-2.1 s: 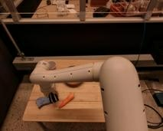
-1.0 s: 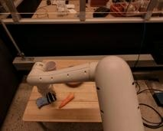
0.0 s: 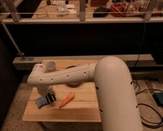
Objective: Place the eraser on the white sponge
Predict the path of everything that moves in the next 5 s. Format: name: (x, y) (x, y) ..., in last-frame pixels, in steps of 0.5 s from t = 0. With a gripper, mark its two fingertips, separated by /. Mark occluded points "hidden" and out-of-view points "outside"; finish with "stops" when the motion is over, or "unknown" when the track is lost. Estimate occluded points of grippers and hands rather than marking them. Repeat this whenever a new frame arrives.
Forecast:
black eraser with white stripes: (51, 98) (50, 98) (50, 98) (49, 98) (49, 98) (49, 98) (48, 98) stops
robot gripper: (46, 98)/(54, 95) (46, 98)/(54, 95) (45, 98)/(53, 95) (45, 98)/(53, 95) (45, 98)/(52, 95) (44, 98)/(52, 95) (44, 98)/(52, 95) stops

